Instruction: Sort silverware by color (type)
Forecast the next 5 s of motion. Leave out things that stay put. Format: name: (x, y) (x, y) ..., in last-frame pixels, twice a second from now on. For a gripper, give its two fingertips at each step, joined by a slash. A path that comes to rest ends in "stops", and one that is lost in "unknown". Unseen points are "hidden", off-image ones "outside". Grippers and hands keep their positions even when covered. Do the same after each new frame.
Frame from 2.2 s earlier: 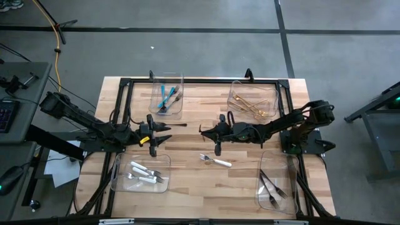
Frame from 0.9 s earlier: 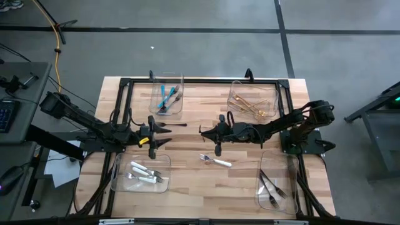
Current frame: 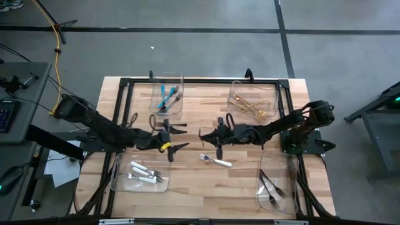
black fork: (201, 137) (201, 140) (201, 140) (191, 137) (181, 134) (173, 132) (172, 133) (179, 135) (190, 136) (198, 136) (212, 145)
robot's left gripper: (187, 132)/(189, 143) (199, 139)/(198, 148) (206, 142)/(206, 151) (206, 144)/(206, 146) (196, 136)/(196, 137) (176, 132)/(176, 133) (175, 132)/(176, 134) (182, 135)/(182, 136) (201, 142)/(201, 144) (203, 144)/(203, 145) (202, 142)/(202, 148)

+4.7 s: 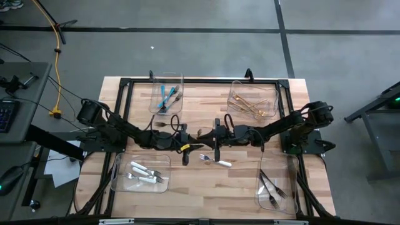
black fork: (198, 136) (221, 150) (243, 164) (270, 178) (276, 178) stops
robot's left gripper: (204, 143)/(204, 145) (194, 138)/(194, 145) (178, 128)/(179, 135) stops
robot's right gripper: (197, 140)/(197, 139) (204, 137)/(204, 137) (245, 168)/(245, 167) (279, 181)/(279, 181) (273, 181)/(273, 181) (271, 183)/(275, 180) (252, 186)/(254, 180) (219, 184)/(219, 177) (211, 164)/(211, 158) (212, 162)/(212, 157) (216, 162)/(217, 157)

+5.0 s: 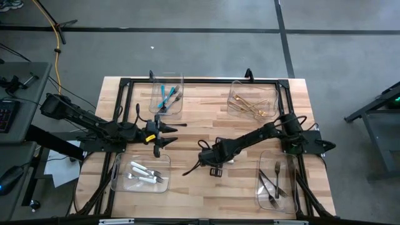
white-handled fork: (218, 158) hidden hidden hidden (219, 151) (219, 151) hidden hidden hidden (226, 124) (221, 134)
robot's right gripper: (216, 162)/(217, 157) (219, 159)/(219, 158) (214, 155)/(214, 155) (210, 149)/(210, 149) (217, 154)/(219, 147) (217, 152)/(219, 145) (219, 151)/(219, 150) (216, 149)/(216, 149) (213, 135)/(213, 135) (216, 121)/(216, 121) (217, 126)/(217, 126)

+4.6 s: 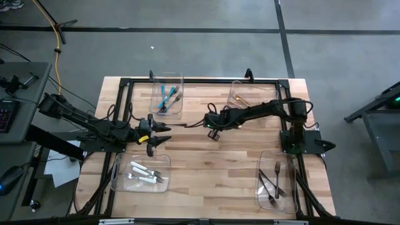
white-handled fork: (226, 124) (220, 136) (215, 149) (210, 161) hidden hidden (210, 159) hidden hidden (216, 149) (216, 149)
robot's left gripper: (171, 130)/(172, 137) (171, 130)/(172, 137) (171, 130)/(172, 137) (171, 130)/(171, 137) (171, 131)/(171, 138) (171, 131)/(171, 138) (172, 132)/(172, 139) (171, 129)/(172, 136) (171, 129)/(172, 136) (187, 134)/(188, 140) (197, 142)/(194, 148)
robot's right gripper: (216, 123)/(216, 123) (216, 128)/(216, 128) (212, 149)/(212, 149) (208, 154)/(208, 154) (206, 168)/(206, 165) (206, 166)/(203, 157) (210, 161)/(210, 159) (209, 156)/(209, 155) (214, 151)/(214, 151) (209, 138)/(209, 138) (209, 130)/(209, 130)

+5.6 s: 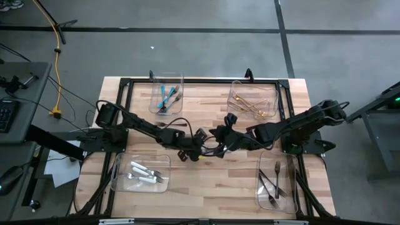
white-handled fork: (216, 149) (216, 149) (210, 147) (197, 140) (191, 134) (191, 136) (187, 143) (166, 171) (141, 184) (139, 185) (142, 186)
robot's left gripper: (203, 144)/(199, 149) (202, 146)/(200, 148) (196, 147)/(196, 147) (180, 141)/(180, 141) (175, 143)/(175, 143) (176, 148)/(176, 148) (176, 149)/(176, 149) (146, 178)/(146, 178) (124, 188)/(124, 188) (127, 185)/(127, 185) (135, 178)/(135, 179)
robot's right gripper: (209, 130)/(209, 130) (210, 130)/(210, 130) (210, 130)/(210, 130) (224, 135)/(224, 135) (213, 147)/(213, 147) (209, 142)/(209, 142) stops

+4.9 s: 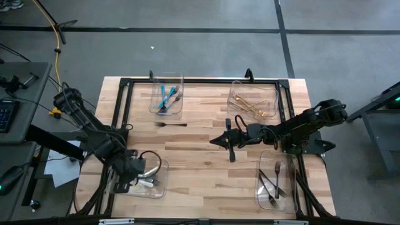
black fork: (171, 124) (171, 124) (171, 124) (171, 124) (171, 124) (171, 124) (171, 124) (180, 133) stops
robot's left gripper: (134, 179)/(134, 180) (145, 167)/(144, 174) (175, 121)/(176, 123) (169, 121)/(169, 121) (168, 122)/(168, 122) (168, 121)/(168, 121) (170, 121)/(170, 121) (182, 129)/(182, 129) (187, 127)/(187, 127) (167, 129)/(169, 131) (160, 128)/(165, 130)

